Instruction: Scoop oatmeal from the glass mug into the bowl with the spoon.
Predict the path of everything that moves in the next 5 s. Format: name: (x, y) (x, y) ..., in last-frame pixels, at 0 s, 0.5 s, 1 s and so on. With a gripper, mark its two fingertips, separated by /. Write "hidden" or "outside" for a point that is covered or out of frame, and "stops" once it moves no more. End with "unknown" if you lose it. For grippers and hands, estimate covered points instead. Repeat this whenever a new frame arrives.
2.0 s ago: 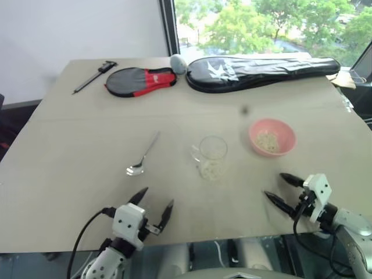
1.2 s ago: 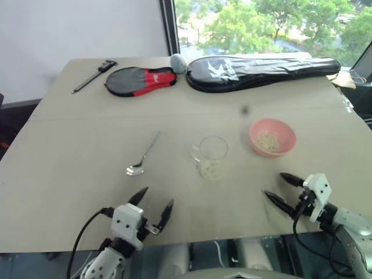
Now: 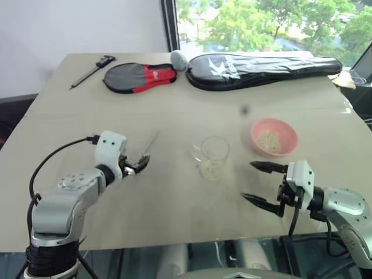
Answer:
metal spoon: (143, 156) (142, 155) (140, 135) (149, 111) (185, 99) (198, 109) (198, 111) (195, 105) (226, 87) (258, 70) (257, 69)
left gripper: (131, 152)/(149, 156) (139, 156)/(142, 158) (136, 140)/(139, 142) (146, 117)/(148, 120) (179, 106)/(181, 109) (192, 113)/(194, 117) (192, 117)/(194, 120) (181, 104)/(193, 121) (183, 121)/(194, 137) (185, 138)/(195, 152) (195, 137)/(199, 148)
right gripper: (241, 194)/(250, 163) (240, 192)/(250, 162) (243, 173)/(256, 146) (244, 131)/(260, 112) (220, 89)/(235, 82) (198, 82)/(217, 80) (206, 81)/(211, 80) (209, 72)/(213, 71) (250, 56)/(253, 55) (290, 40)/(294, 38) (289, 36)/(293, 35)

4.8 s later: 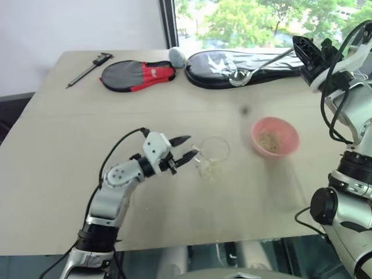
metal spoon: (260, 68) (253, 71) (232, 113) (216, 121) (207, 130) (207, 132) (223, 119) (245, 108) (254, 105) (266, 99) (286, 99)
glass mug: (212, 158) (208, 162) (198, 139) (199, 136) (200, 135) (199, 136) (208, 132) (219, 129) (223, 130) (222, 131) (215, 130)
left gripper: (191, 136)/(199, 151) (201, 138)/(199, 143) (189, 116)/(189, 120) (192, 112)/(192, 116) (193, 111)/(193, 115) (194, 111)/(194, 115) (197, 110)/(198, 114) (205, 108)/(206, 112) (210, 109)/(211, 113) (209, 110)/(210, 114) (202, 109)/(203, 113)
right gripper: (293, 37)/(296, 36) (284, 35)/(288, 34) (242, 78)/(246, 76) (220, 96)/(223, 93) (206, 111)/(209, 108) (214, 112)/(217, 110) (240, 93)/(243, 92) (264, 82)/(267, 80) (276, 78)/(279, 76) (291, 74)/(294, 72) (312, 77)/(314, 74)

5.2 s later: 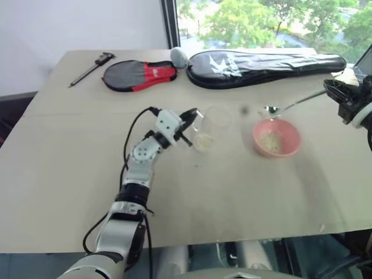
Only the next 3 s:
metal spoon: (297, 102) (305, 115) (283, 94) (257, 81) (220, 123) (213, 137) (207, 138)
glass mug: (210, 129) (208, 128) (208, 130) (209, 133) (208, 138) (207, 139) (203, 140)
left gripper: (196, 108)/(198, 112) (194, 108)/(195, 112) (194, 111)/(195, 115) (194, 114)/(196, 118) (194, 118)/(196, 122) (193, 119)/(195, 123) (188, 121)/(191, 130)
right gripper: (324, 83)/(325, 80) (321, 91)/(325, 89) (302, 64)/(306, 62) (277, 47)/(281, 45) (228, 95)/(231, 93) (234, 81)/(241, 78) (234, 80)/(241, 78)

